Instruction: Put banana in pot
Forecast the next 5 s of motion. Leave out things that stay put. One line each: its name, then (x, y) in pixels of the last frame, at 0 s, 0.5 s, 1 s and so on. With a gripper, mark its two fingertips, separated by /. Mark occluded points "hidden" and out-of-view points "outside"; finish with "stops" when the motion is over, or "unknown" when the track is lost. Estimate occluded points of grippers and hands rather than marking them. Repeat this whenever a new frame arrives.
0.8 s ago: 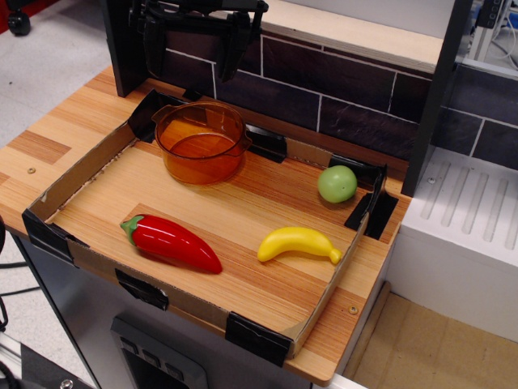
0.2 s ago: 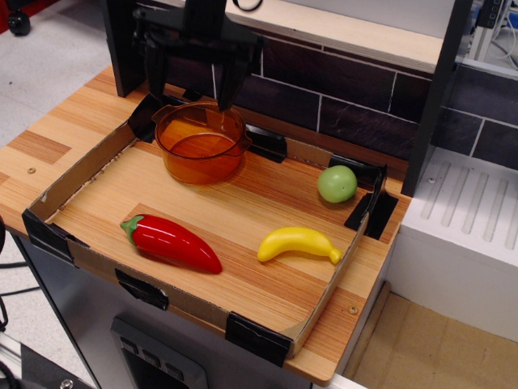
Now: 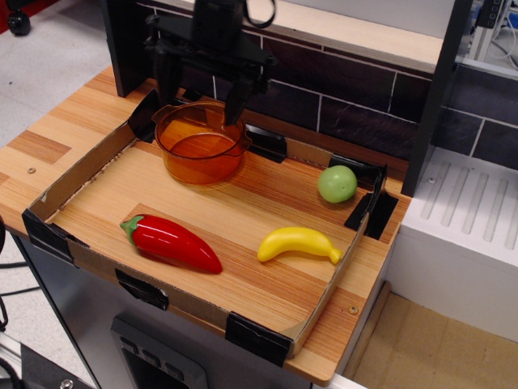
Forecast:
yellow toy banana: (299, 243) (299, 243) (299, 243) (299, 243) (299, 243) (290, 222) (267, 174) (220, 101) (186, 104) (192, 131) (193, 138)
black robot gripper: (167, 105)/(231, 124) (222, 135)/(262, 166) (263, 164)/(280, 205) (279, 193)/(283, 237) (289, 224)/(291, 262) (280, 210)/(283, 238) (254, 169)/(262, 189) (198, 104)/(219, 119) (163, 107)/(185, 122) (161, 108)/(196, 129) (165, 84)/(210, 111)

